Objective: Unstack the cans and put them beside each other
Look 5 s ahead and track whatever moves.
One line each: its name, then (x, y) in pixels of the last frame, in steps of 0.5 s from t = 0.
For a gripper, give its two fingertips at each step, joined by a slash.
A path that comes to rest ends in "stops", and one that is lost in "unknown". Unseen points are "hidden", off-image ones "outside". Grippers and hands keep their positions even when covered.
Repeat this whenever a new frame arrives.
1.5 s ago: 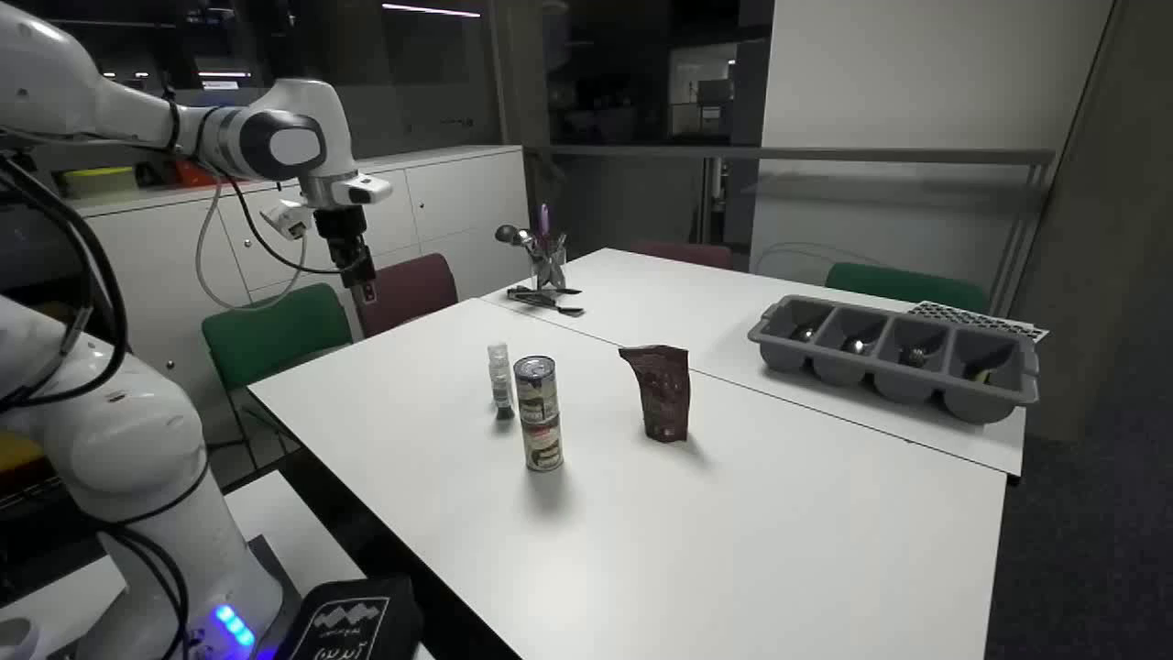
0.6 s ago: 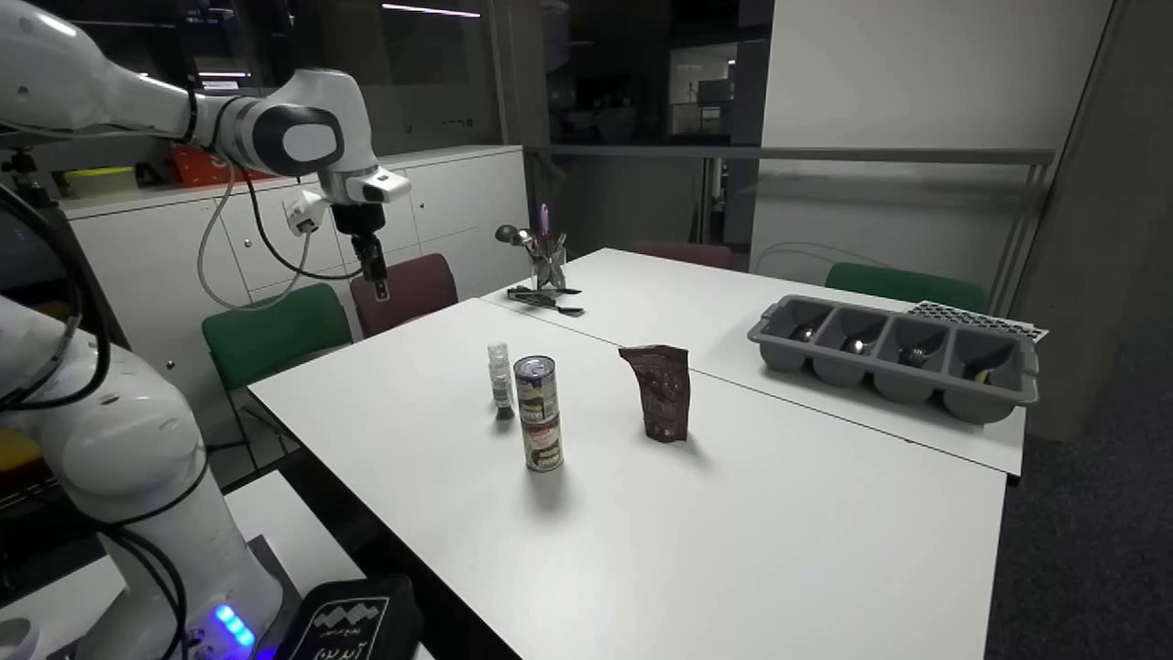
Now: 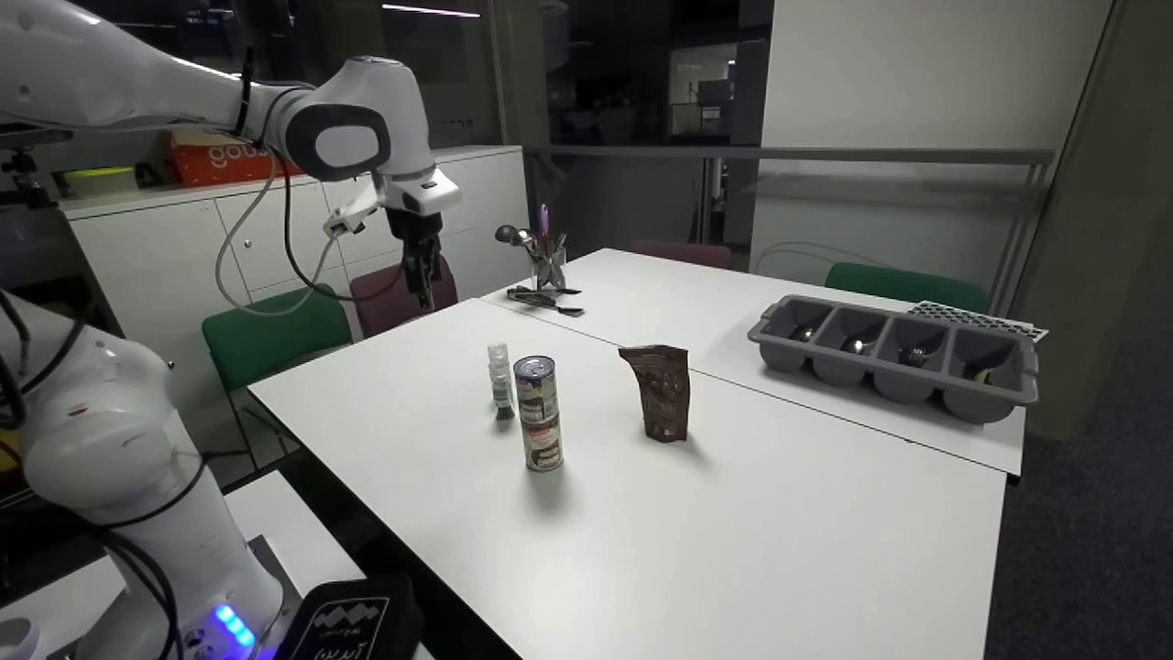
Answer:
gripper: (430, 310)/(438, 282) (463, 317)/(485, 288) (463, 320)/(486, 293) (468, 326)/(491, 299) (498, 343)/(522, 318) (517, 353)/(539, 331) (522, 366)/(543, 346) (521, 367)/(543, 347) (519, 374)/(541, 353) stops

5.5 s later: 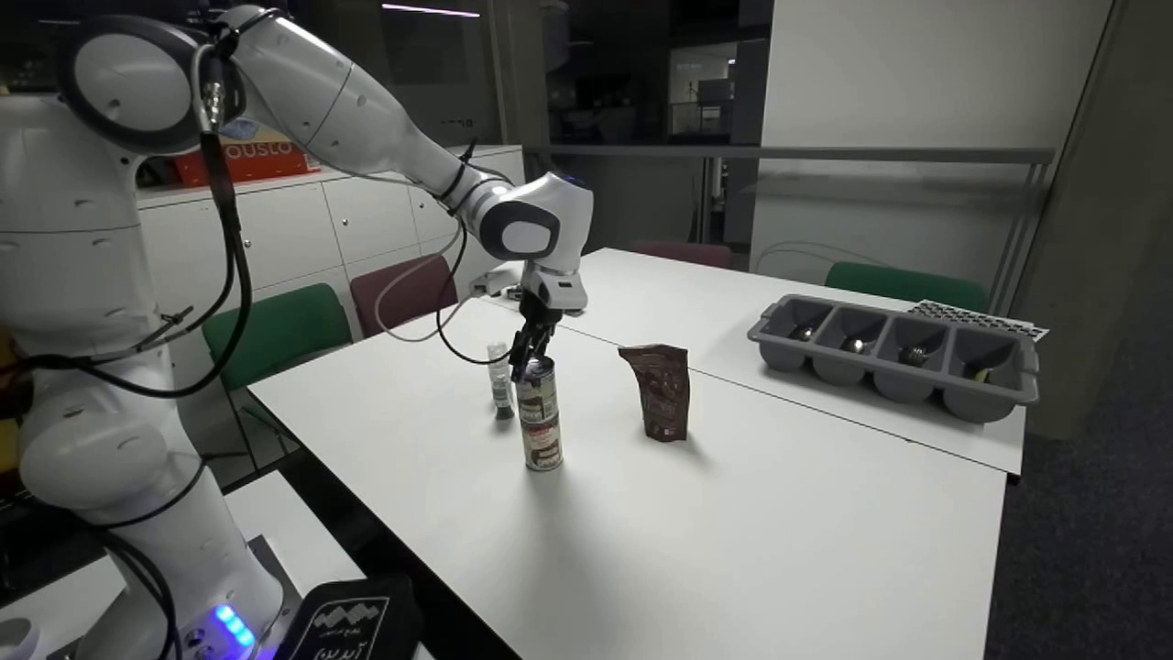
can with silver lid: (535, 389) (535, 389) (535, 389) (535, 389) (537, 391) (537, 392) (539, 389) (527, 381) (521, 372) stops
gripper: (519, 383)/(538, 362) (518, 388)/(537, 367) (520, 389)/(538, 367) (522, 390)/(540, 368) (523, 390)/(540, 369) (528, 390)/(542, 371) (529, 388)/(542, 368) (517, 379)/(529, 358) (510, 371)/(521, 350) (500, 368)/(507, 349) (508, 370)/(509, 350)

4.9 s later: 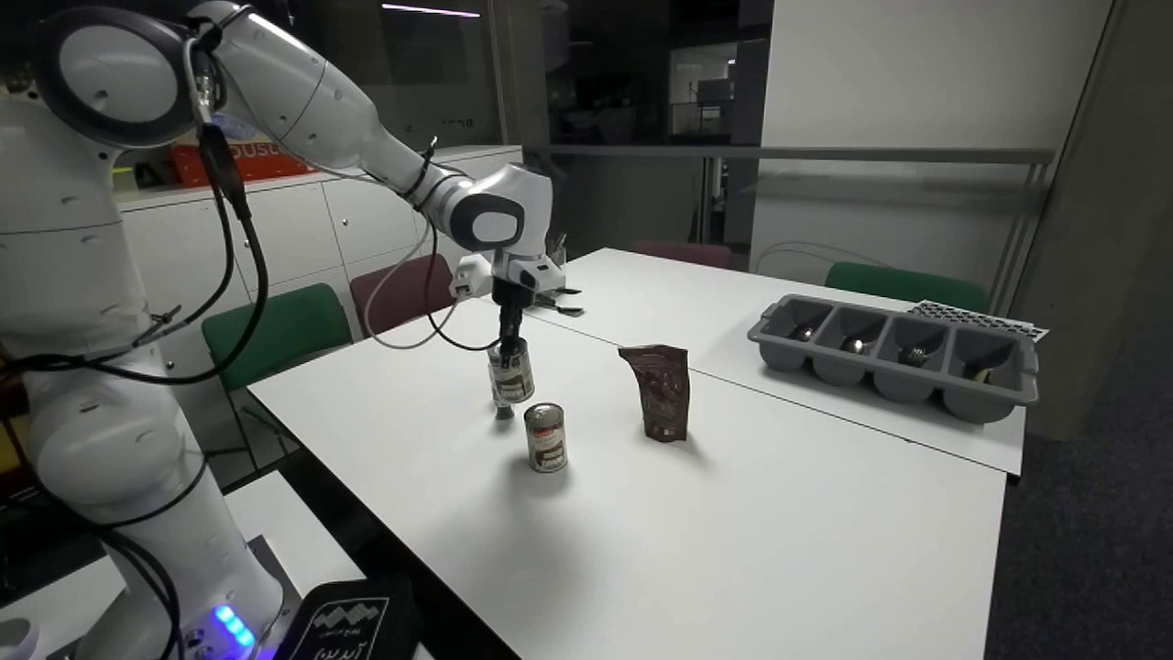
can with silver lid: (511, 370) (522, 370) (540, 369) (565, 370) (581, 378) (591, 378) (595, 384) stops
gripper: (507, 370)/(508, 350) (518, 370)/(517, 350) (538, 367)/(537, 348) (561, 367)/(563, 349) (577, 377)/(580, 360) (587, 378)/(590, 360) (593, 385)/(597, 368) (593, 389)/(598, 372) (594, 380)/(600, 360) (592, 366)/(598, 347) (580, 387)/(575, 367)

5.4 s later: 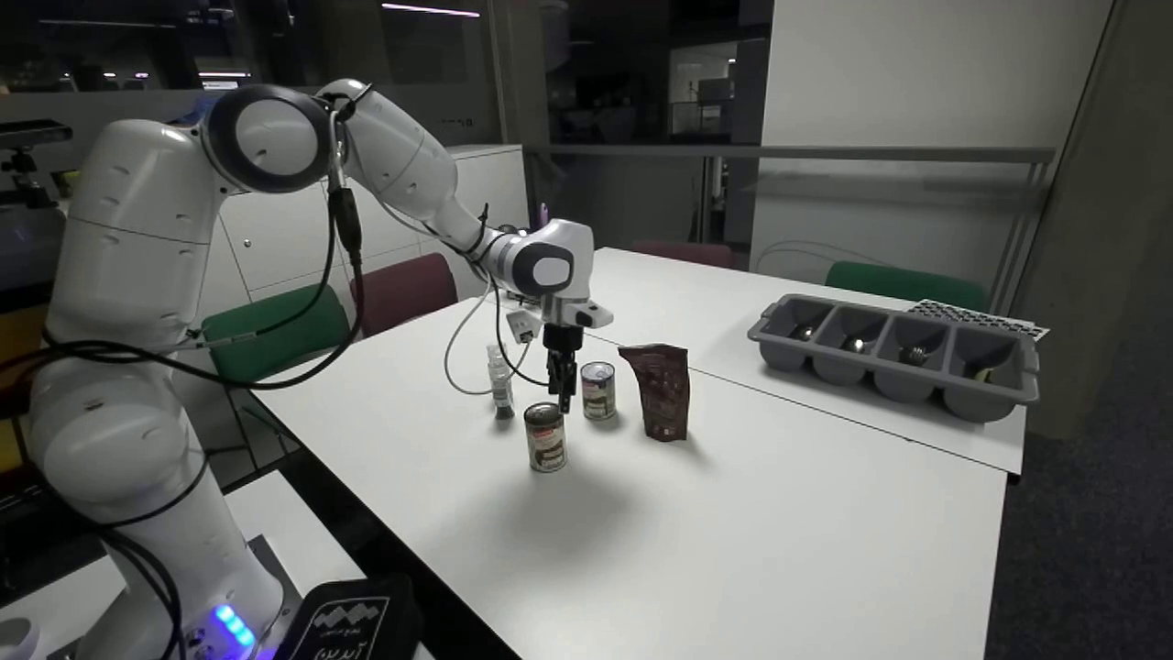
gripper: (565, 413)/(555, 396) (540, 419)/(531, 398) (514, 416)/(500, 391) (499, 429)/(485, 398) (521, 440)/(515, 407) (526, 452)/(522, 421) (529, 440)/(523, 410) (533, 419)/(526, 389) (528, 416)/(520, 386) (524, 423)/(522, 394) (521, 430)/(523, 403)

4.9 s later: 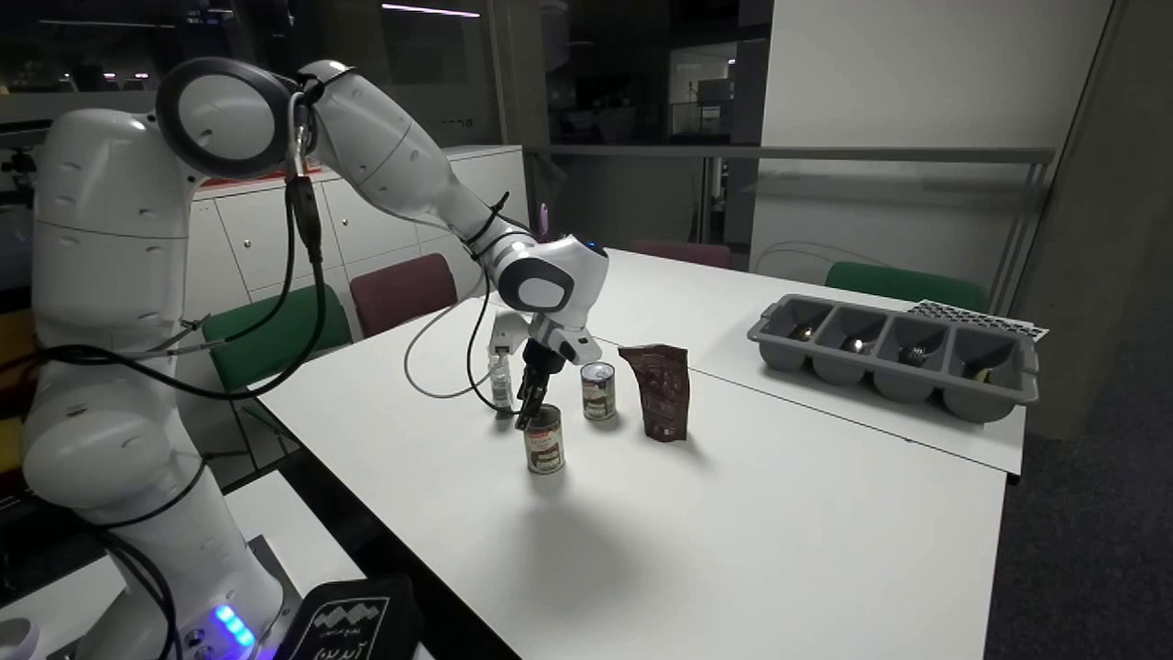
can with red-marked label: (543, 440) (543, 440) (543, 440) (543, 440) (543, 440) (543, 440) (548, 438) (559, 428) (569, 413) (579, 403) (585, 404)
gripper: (521, 429)/(523, 402) (522, 431)/(527, 406) (530, 426)/(537, 402) (538, 424)/(544, 400) (539, 432)/(546, 408) (543, 433)/(549, 411) (545, 432)/(550, 412) (561, 419)/(566, 398) (576, 398)/(579, 379) (581, 394)/(582, 377) (589, 396)/(589, 378)

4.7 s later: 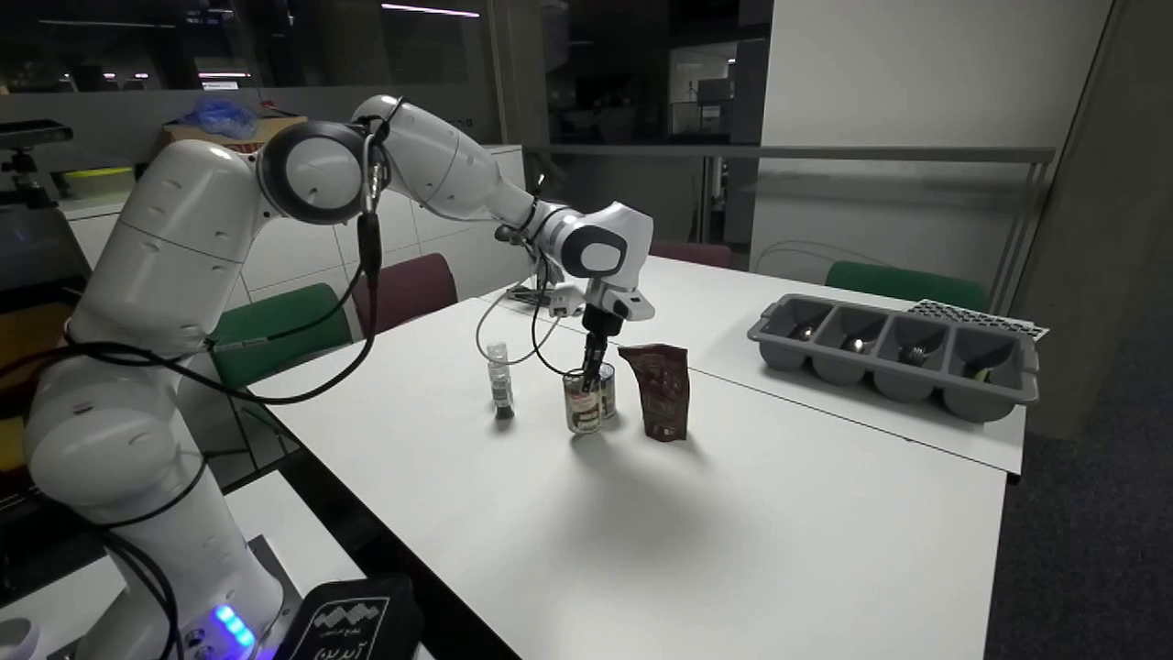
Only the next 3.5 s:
can with red-marked label: (583, 401) (587, 405) (588, 405) (588, 405) (585, 407) (573, 413) stops
gripper: (585, 394)/(586, 377) (590, 398)/(591, 381) (592, 397)/(592, 380) (592, 397)/(592, 380) (589, 399)/(589, 380) (574, 406)/(574, 386) (569, 403)/(570, 378) (555, 396)/(556, 370)

